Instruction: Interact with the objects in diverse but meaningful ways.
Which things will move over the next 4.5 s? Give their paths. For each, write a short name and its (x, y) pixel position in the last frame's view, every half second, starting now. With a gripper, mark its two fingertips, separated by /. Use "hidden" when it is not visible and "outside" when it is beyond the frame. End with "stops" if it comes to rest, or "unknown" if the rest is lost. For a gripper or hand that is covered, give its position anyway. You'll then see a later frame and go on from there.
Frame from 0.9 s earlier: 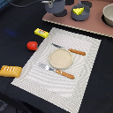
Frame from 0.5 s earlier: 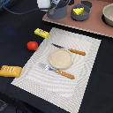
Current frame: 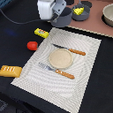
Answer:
gray cooking pot: (61, 17) (65, 23) (67, 29) (65, 35) stops
gripper: (55, 18)/(56, 18) (59, 25)/(59, 25) (60, 31)/(61, 31) (58, 39)/(61, 35) (57, 44)/(64, 35) (62, 35)/(71, 25) (63, 30)/(72, 20) (62, 32)/(71, 22) (62, 32)/(71, 22) (61, 32)/(70, 22)

